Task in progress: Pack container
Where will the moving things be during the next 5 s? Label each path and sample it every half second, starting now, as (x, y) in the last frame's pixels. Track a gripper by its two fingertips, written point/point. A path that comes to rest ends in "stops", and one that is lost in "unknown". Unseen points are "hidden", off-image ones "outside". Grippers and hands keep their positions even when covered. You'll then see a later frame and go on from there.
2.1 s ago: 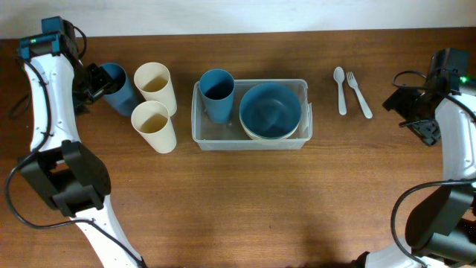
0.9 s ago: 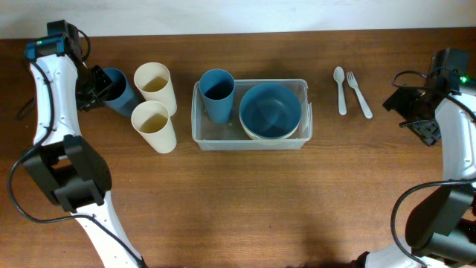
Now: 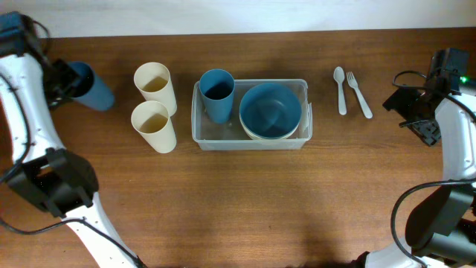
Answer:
blue cup: (89, 86) (66, 58) (107, 55) (166, 58) (211, 61) (207, 67) (207, 69) (208, 73) (208, 74) (208, 75) (210, 82)
robot's left gripper: (73, 99)/(73, 99) (46, 73)/(46, 73) (89, 45)/(89, 45) (163, 46)/(163, 46) (190, 73)/(190, 72) (186, 72)/(186, 72) (187, 75)/(187, 75) (188, 79)/(188, 79) (188, 79)/(188, 79) (187, 83)/(187, 83) (185, 80)/(191, 79)

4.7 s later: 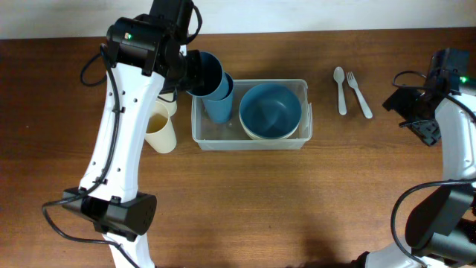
blue cup: (207, 75) (211, 86) (216, 92) stops
robot's left gripper: (186, 81)/(189, 81) (184, 78)/(192, 76) (172, 72)/(186, 68) (162, 84)/(177, 81) (161, 89)/(176, 86) (152, 95)/(168, 91) (120, 122)/(142, 111) (113, 128)/(133, 114) (125, 137)/(146, 121) (131, 148)/(151, 133) (143, 140)/(143, 140)

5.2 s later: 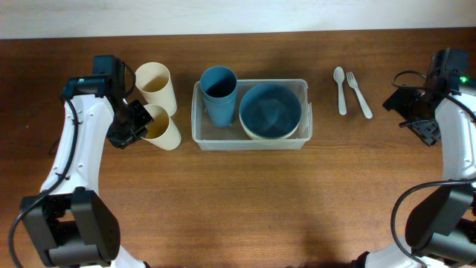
cream cup: (158, 127) (137, 114) (179, 107) (205, 105) (205, 112) (201, 116) (195, 115) (207, 118) (200, 121) stops
robot's left gripper: (143, 137)/(143, 137) (119, 126)/(119, 126) (147, 113)/(147, 113) (183, 113)/(183, 113) (185, 116)/(185, 116) (182, 121)/(182, 121) (176, 120)/(176, 120) (166, 121)/(185, 116) (165, 118)/(184, 113) (130, 88)/(163, 77) (109, 93)/(140, 78)

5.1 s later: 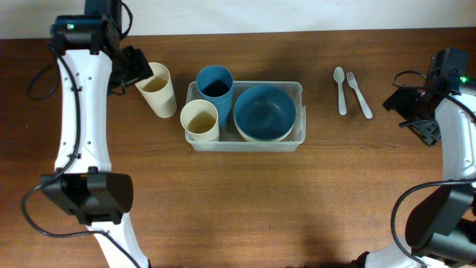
cream cup: (156, 89) (156, 89) (157, 90) (162, 91) (152, 68) (154, 66) (172, 95) (184, 106) (187, 106) (184, 106) (202, 112)
robot's left gripper: (113, 92)/(144, 78) (130, 98)/(158, 84) (138, 102)/(161, 91) (152, 98)/(152, 98) (136, 77)/(136, 77) (120, 63)/(120, 63) (157, 109)/(157, 109) (163, 117)/(163, 117) (168, 114)/(168, 114) (164, 115)/(164, 115) (157, 116)/(169, 113)

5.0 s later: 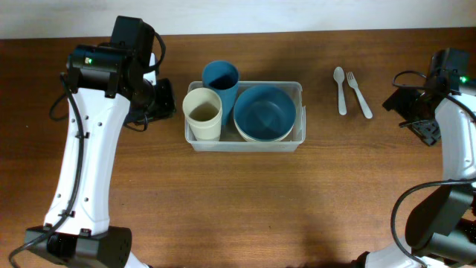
robot's left gripper: (157, 116)/(169, 113) (155, 112)/(171, 107) (106, 105)/(149, 90) (78, 99)/(121, 79) (90, 101)/(130, 84) (94, 102)/(133, 87) stops
robot's right gripper: (390, 110)/(419, 135) (390, 110)/(419, 135) (390, 110)/(419, 135) (390, 110)/(419, 135) (395, 94)/(423, 120) (372, 81)/(405, 96) (346, 98)/(378, 99) (351, 96)/(385, 90) (361, 105)/(394, 96) (356, 102)/(387, 92) (354, 97)/(384, 87)

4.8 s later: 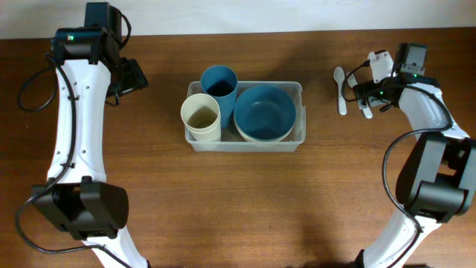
robot's right gripper: (357, 95)/(388, 84) (351, 94)/(381, 84) (349, 97)/(378, 87) (348, 101)/(377, 91) (349, 103)/(378, 95) (373, 64)/(409, 56) (366, 95)/(399, 91) (358, 99)/(388, 92) (354, 102)/(382, 92) (352, 103)/(379, 92) (350, 104)/(376, 94)

